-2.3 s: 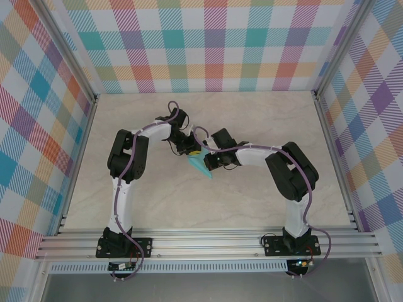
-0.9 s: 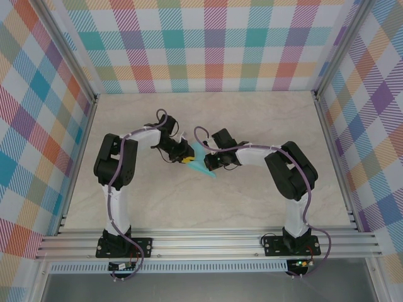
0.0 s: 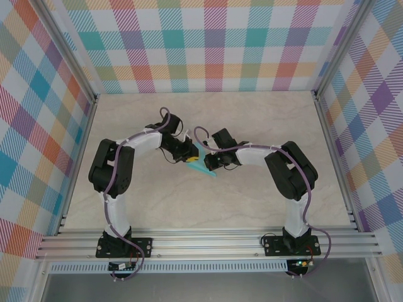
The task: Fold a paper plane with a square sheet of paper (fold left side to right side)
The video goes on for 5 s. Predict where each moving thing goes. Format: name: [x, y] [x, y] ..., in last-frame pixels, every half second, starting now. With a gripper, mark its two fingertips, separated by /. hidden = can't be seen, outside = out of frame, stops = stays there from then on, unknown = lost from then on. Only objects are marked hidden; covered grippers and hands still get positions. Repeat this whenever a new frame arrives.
robot's left gripper: [198, 159]/[200, 158] [198, 164]/[200, 163] [198, 167]/[199, 166] [198, 167]/[199, 166] [198, 167]/[199, 166] [198, 167]/[199, 166] [198, 167]/[199, 166] [197, 167]/[199, 166] [204, 166]/[205, 165] [206, 168]/[207, 168] [204, 170]/[204, 170]
robot's right gripper: [207, 164]/[207, 164] [207, 164]/[207, 164] [207, 164]/[207, 164] [210, 161]/[215, 159] [201, 166]/[205, 166] [203, 171]/[207, 171] [204, 172]/[208, 172] [207, 174]/[209, 173] stops

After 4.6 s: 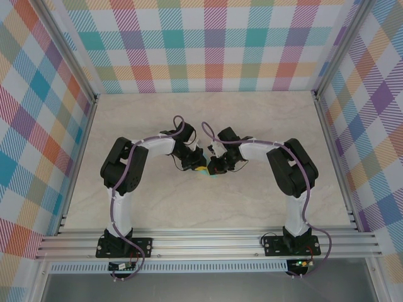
robot's left gripper: [206, 169]/[206, 169] [203, 170]/[203, 170] [190, 170]/[190, 170] [186, 161]/[187, 161] [203, 172]/[203, 172] [204, 173]/[205, 173] [203, 174]/[203, 174] [197, 174]/[198, 174] [182, 174]/[183, 174] [198, 167]/[199, 167] [198, 172]/[199, 171]

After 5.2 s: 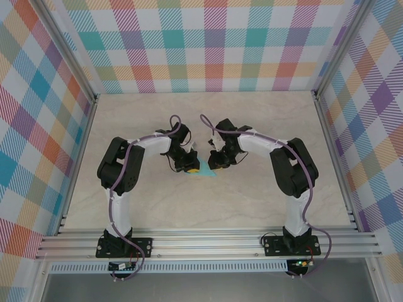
light blue paper: [193, 164] [193, 164] [193, 164] [193, 164] [193, 164] [193, 164] [193, 164] [193, 164] [205, 151] [221, 135] [227, 136]
robot's left gripper: [198, 172]/[199, 171] [198, 172]/[199, 172] [198, 172]/[198, 172] [198, 172]/[198, 172] [198, 171]/[198, 171] [195, 169]/[199, 167] [172, 168]/[179, 164] [170, 171]/[178, 167] [171, 169]/[179, 164] [173, 165]/[180, 160] [173, 162]/[181, 158]
robot's right gripper: [211, 169]/[213, 169] [204, 175]/[204, 175] [206, 175]/[206, 175] [209, 176]/[209, 176] [216, 176]/[216, 176] [222, 172]/[227, 172] [205, 158]/[211, 156] [202, 163]/[202, 163] [218, 155]/[218, 155] [228, 131]/[228, 131] [230, 128]/[230, 128]

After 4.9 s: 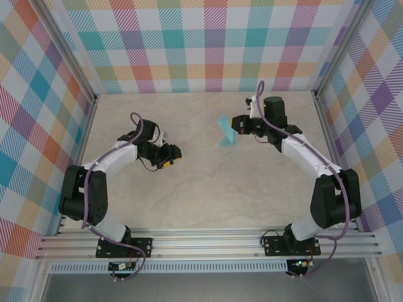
light blue paper: [227, 131] [225, 152] [228, 154] [227, 154] [224, 155] [217, 157] [209, 157] stops
robot's left gripper: [173, 162]/[181, 158] [175, 162]/[183, 157] [205, 163]/[213, 157] [219, 155]/[225, 151] [217, 155]/[217, 155] [208, 152]/[208, 152] [200, 155]/[203, 154] [192, 157]/[201, 152] [201, 164]/[209, 159] [205, 162]/[208, 160] [204, 162]/[206, 161]
robot's right gripper: [230, 123]/[230, 123] [231, 149]/[235, 150] [233, 149]/[243, 151] [237, 151]/[249, 152] [237, 152]/[249, 153] [232, 153]/[242, 154] [212, 163]/[220, 162] [213, 163]/[219, 162] [214, 162]/[219, 161] [215, 161]/[222, 160] [211, 165]/[218, 164]

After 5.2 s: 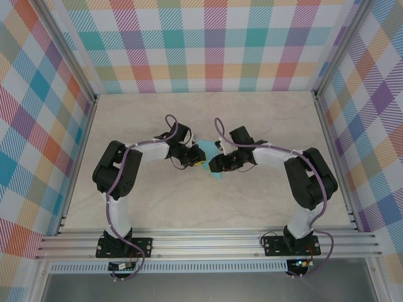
robot's left gripper: [204, 162]/[206, 161] [205, 160]/[207, 159] [206, 158]/[208, 157] [207, 157]/[208, 156] [207, 157]/[207, 156] [207, 157]/[207, 156] [202, 158]/[206, 155] [192, 150]/[199, 145] [198, 159]/[203, 156] [201, 158]/[205, 155] [203, 159]/[208, 156]

